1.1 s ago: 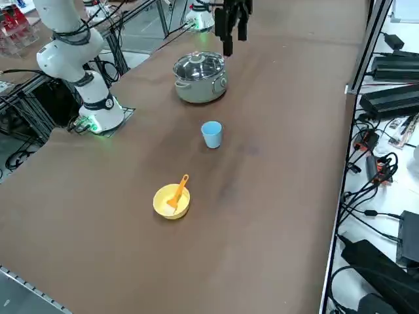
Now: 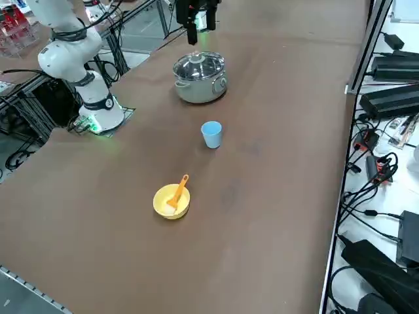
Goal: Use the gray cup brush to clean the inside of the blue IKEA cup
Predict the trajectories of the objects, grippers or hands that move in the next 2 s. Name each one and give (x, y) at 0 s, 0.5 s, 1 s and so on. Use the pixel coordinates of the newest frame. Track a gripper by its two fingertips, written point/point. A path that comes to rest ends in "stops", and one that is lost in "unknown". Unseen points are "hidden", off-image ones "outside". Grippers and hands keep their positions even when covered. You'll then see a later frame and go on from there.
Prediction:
gripper: (193, 43)/(212, 30) (182, 37)/(202, 24) (183, 39)/(202, 25) (181, 40)/(199, 26) (177, 44)/(194, 29)

